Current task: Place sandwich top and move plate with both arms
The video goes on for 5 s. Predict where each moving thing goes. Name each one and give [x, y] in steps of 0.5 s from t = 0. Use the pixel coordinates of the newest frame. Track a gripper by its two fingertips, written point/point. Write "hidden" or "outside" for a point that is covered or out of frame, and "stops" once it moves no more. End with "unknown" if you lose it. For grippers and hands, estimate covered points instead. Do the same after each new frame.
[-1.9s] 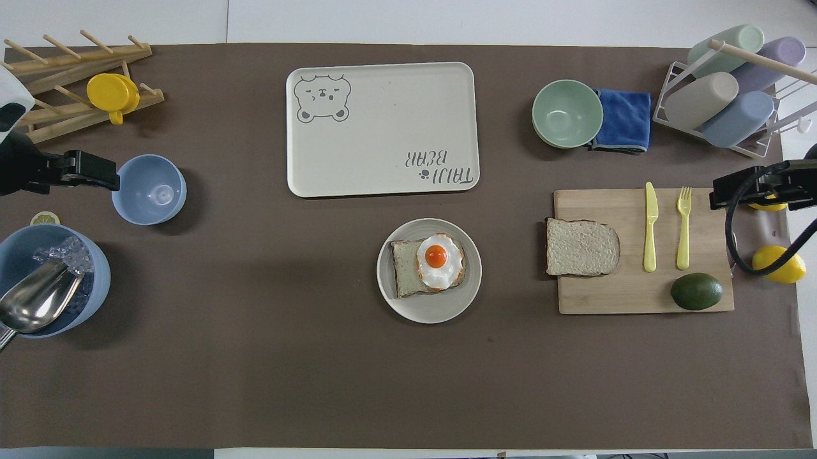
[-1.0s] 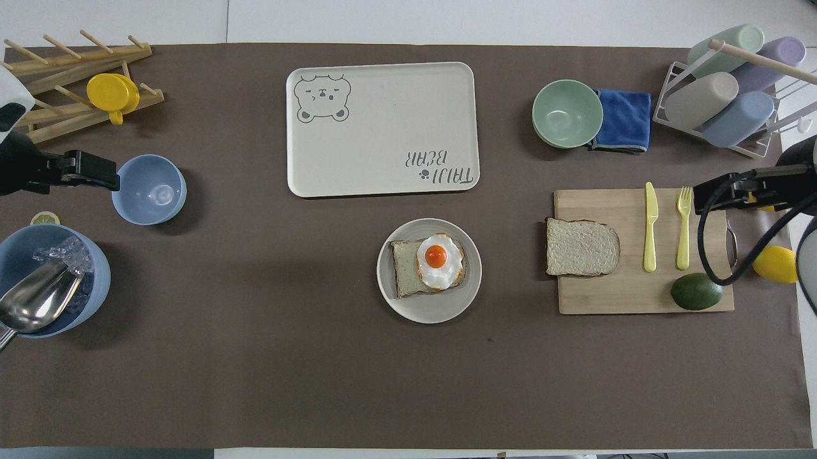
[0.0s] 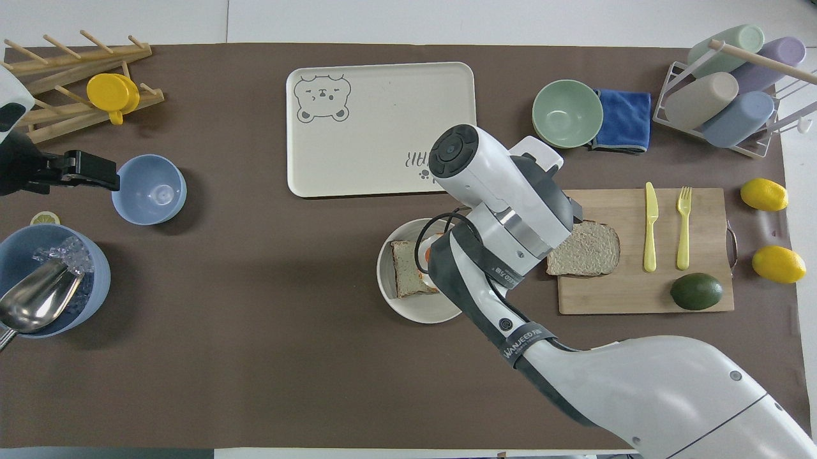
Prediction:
plain bread slice: [582, 247] [582, 247] [582, 247] [582, 247] [582, 247] [573, 245] [508, 252] [446, 261] [433, 262] [436, 263] [439, 265]
robot's right gripper: [567, 224]/[518, 228] [567, 232]/[522, 235] [574, 235]/[534, 237] [577, 237]/[538, 239] [568, 241]/[545, 242] [561, 236]/[554, 236] [498, 246]/[494, 246] [433, 260]/[429, 261] [414, 258]/[410, 258] [413, 259]/[407, 259] [424, 260]/[385, 258]

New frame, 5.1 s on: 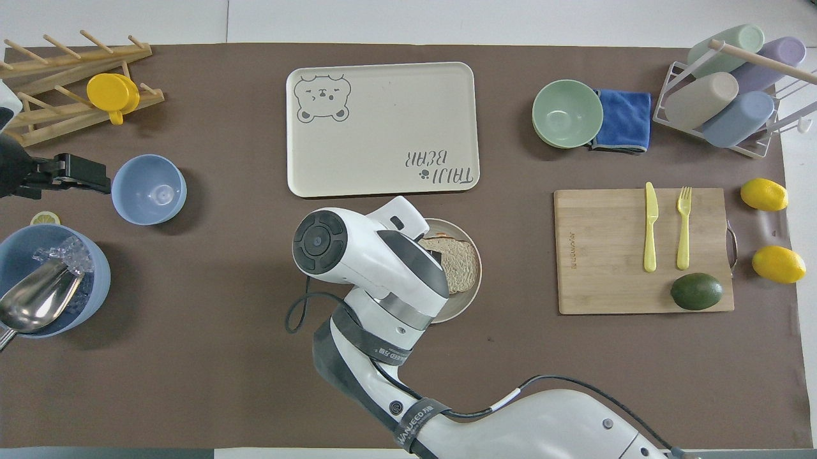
plain bread slice: [439, 265] [439, 265] [439, 265] [439, 265] [439, 265] [439, 265] [439, 265] [439, 265] [436, 265] [441, 258] [437, 241]
round white plate: [429, 270] [429, 270] [429, 270] [429, 270] [429, 270] [429, 270] [429, 270] [429, 270] [427, 269] [432, 262] [428, 247]
bread slice with egg topping: hidden [428, 266] [428, 266] [428, 266] [428, 266] [428, 266] [428, 266] [428, 266] [426, 266] [430, 259] [427, 245]
robot's left gripper: [102, 183]/[36, 189] [119, 191]/[55, 195] [205, 199]/[147, 202] [313, 216]/[262, 219] [364, 237]/[318, 240] [376, 251]/[332, 254] [392, 258]/[352, 261] [388, 259]/[360, 260] [382, 260]/[376, 260] [385, 261]/[383, 261] [385, 250]/[383, 250]
robot's right gripper: [426, 259]/[381, 256] [510, 205]/[458, 198] [709, 207]/[641, 201] [800, 248]/[725, 244] [810, 248]/[737, 247] [813, 249]/[740, 248] [805, 241]/[733, 241] [793, 227]/[722, 228] [816, 222]/[748, 220] outside/[765, 219] outside/[766, 214]

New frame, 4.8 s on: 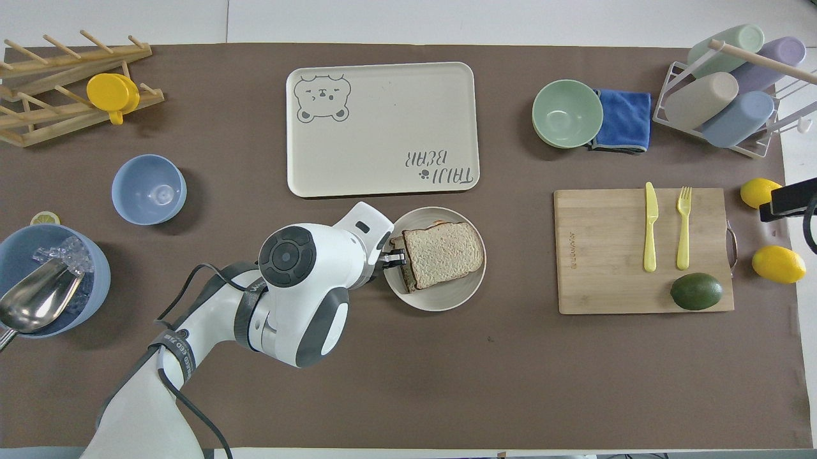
plain bread slice: [443, 254] [428, 223] [411, 174] [395, 129] [388, 115] stops
round white plate: [434, 259] [421, 231] [407, 183] [392, 140] [385, 126] stops
bread slice with egg topping: [433, 256] [419, 228] [404, 181] [389, 137] [381, 123] stops
robot's left gripper: [387, 259]/[385, 260] [369, 229]/[367, 230] [347, 185]/[345, 186] [344, 153]/[342, 154] [339, 138]/[337, 139] [340, 144]/[336, 147] [343, 138]/[309, 156] [288, 120]/[245, 142] [192, 115]/[140, 137] [138, 148]/[74, 161] [122, 199]/[55, 207]

